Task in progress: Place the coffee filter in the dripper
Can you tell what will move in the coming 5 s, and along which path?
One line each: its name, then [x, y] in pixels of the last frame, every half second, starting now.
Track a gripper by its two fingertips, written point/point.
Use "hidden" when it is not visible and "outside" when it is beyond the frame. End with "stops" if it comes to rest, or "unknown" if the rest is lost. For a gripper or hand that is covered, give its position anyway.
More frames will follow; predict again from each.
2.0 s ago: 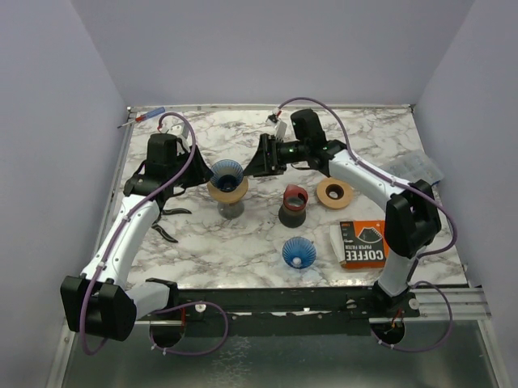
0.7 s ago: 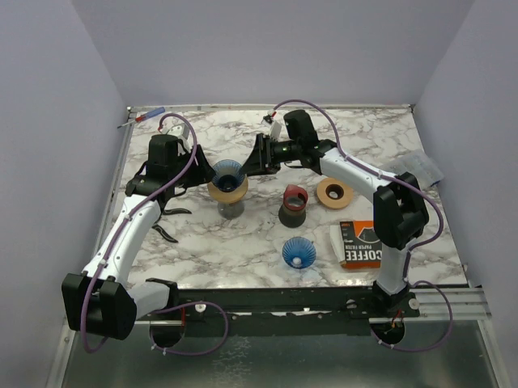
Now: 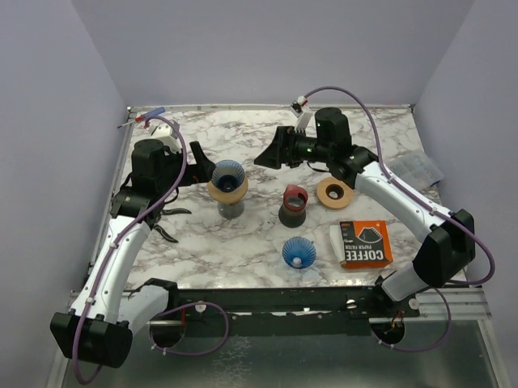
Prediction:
dark carafe with red rim: [293, 206] [293, 206] [293, 206] [293, 206] [293, 206] hidden [291, 204] [291, 204] [287, 201] stops
robot's left gripper: [187, 167]/[214, 165] [190, 177]/[216, 177] [208, 177]/[228, 178] [253, 184]/[268, 187] [307, 220]/[324, 225] [318, 225]/[332, 227] [326, 232]/[336, 233] [324, 232]/[336, 234] [316, 223]/[335, 228] [323, 222]/[342, 227] [327, 228]/[341, 232]
robot's right gripper: [255, 161]/[269, 158] [301, 165]/[317, 167] [322, 184]/[337, 189] [334, 189]/[347, 197] [339, 195]/[352, 204] [347, 198]/[359, 209] stops

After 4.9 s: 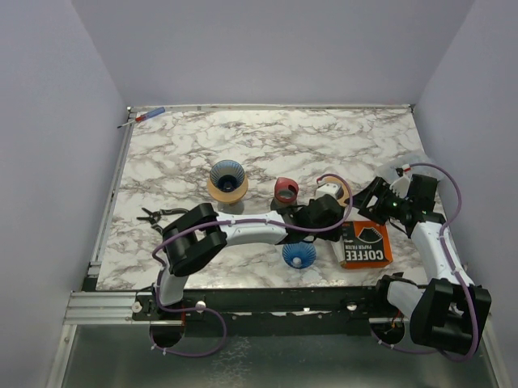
white paper coffee filter: [345, 242] [345, 242] [345, 242] [343, 242] [336, 241] [326, 235] [314, 223] [305, 215] [296, 205] [290, 201] [287, 216]
robot's left gripper: [327, 228]/[341, 232] [327, 230]/[339, 233] [329, 232]/[336, 234] [330, 234]/[330, 234] [326, 230]/[326, 230] [317, 222]/[317, 222] [305, 209]/[305, 209] [293, 199]/[293, 199] [288, 195]/[288, 195] [280, 191]/[280, 191] [281, 207]/[281, 207]
robot's right gripper: [347, 200]/[359, 211] [347, 201]/[359, 211] [347, 201]/[359, 211] [347, 200]/[359, 210] [347, 198]/[360, 209] [348, 197]/[360, 207] [349, 194]/[362, 204] [349, 190]/[363, 200] [344, 188]/[355, 193] [327, 193]/[333, 191] [317, 202]/[319, 195]

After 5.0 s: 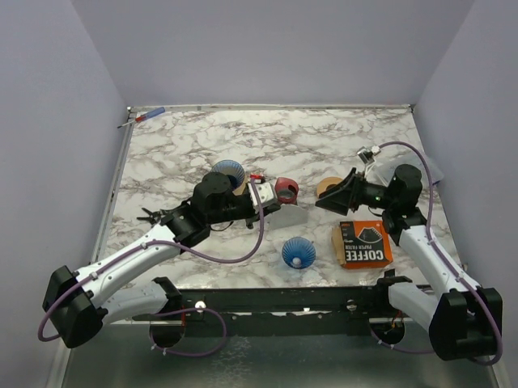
robot's right gripper: [317, 202]/[319, 195] [306, 212]/[307, 204] [300, 218]/[300, 211] [302, 214]/[305, 199] [297, 210]/[301, 199] [295, 211]/[301, 199] [296, 209]/[303, 198] [296, 216]/[301, 205] [299, 216]/[305, 202] [297, 216]/[304, 204] [299, 212]/[307, 200]

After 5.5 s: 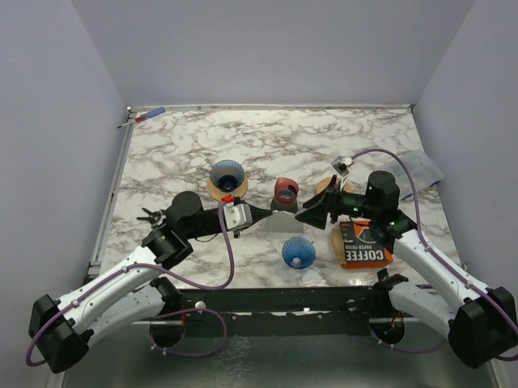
white paper coffee filter: [282, 222] [282, 222] [283, 219] [283, 207] [286, 182] [279, 160] [257, 151] [241, 152] [236, 158] [229, 166] [229, 170]
robot's left gripper: [273, 213]/[273, 213] [273, 212]/[273, 212] [273, 211]/[273, 211] [267, 191]/[278, 224] [264, 155]/[287, 171] [225, 135]/[251, 132] [166, 149]/[189, 134] [170, 161]/[191, 146] [179, 159]/[198, 144] [183, 159]/[202, 145] [187, 158]/[205, 144]
robot's right gripper: [296, 216]/[303, 205] [294, 218]/[300, 205] [290, 215]/[292, 209] [291, 205]/[291, 205] [298, 180]/[298, 180] [288, 157]/[289, 157] [262, 149]/[262, 149] [249, 147]/[249, 147] [239, 152]/[239, 152] [231, 163]/[231, 163] [225, 168]/[238, 164]

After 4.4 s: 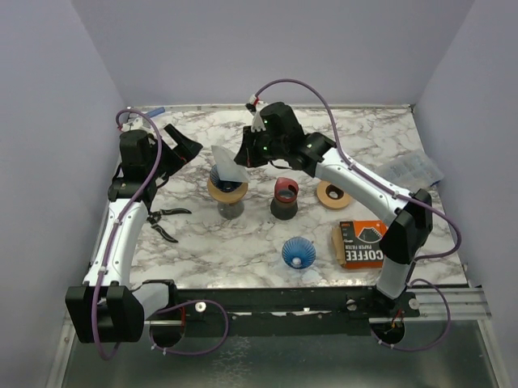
robot's left gripper: [182, 159]/[200, 145] [187, 158]/[205, 144] [199, 164]/[221, 152] [190, 172]/[217, 161] [186, 171]/[214, 160] [190, 176]/[218, 166] [190, 177]/[218, 168] [188, 177]/[216, 169] [185, 177]/[214, 169] [178, 181]/[208, 174] [176, 181]/[206, 174]
robot's right gripper: [234, 162]/[234, 162] [225, 167]/[237, 164] [222, 169]/[240, 164] [222, 170]/[242, 165] [222, 170]/[242, 165] [224, 168]/[245, 163] [228, 166]/[250, 161] [236, 168]/[257, 165] stops

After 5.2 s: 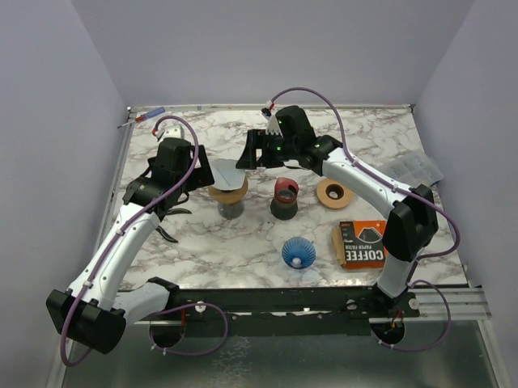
robot's left gripper: [179, 180]/[209, 173] [187, 177]/[216, 171] [192, 180]/[220, 174] [192, 186]/[220, 180] [191, 186]/[219, 180] [191, 182]/[219, 176] [188, 180]/[216, 173] [189, 178]/[216, 172] stops
robot's right gripper: [236, 167]/[254, 165] [230, 166]/[248, 162] [227, 173]/[247, 170] [228, 175]/[247, 171] [228, 178]/[247, 175] [227, 181]/[246, 178] [227, 182]/[247, 179] [226, 182]/[246, 178] [227, 179]/[246, 175] [228, 173]/[247, 169] [228, 169]/[248, 164]

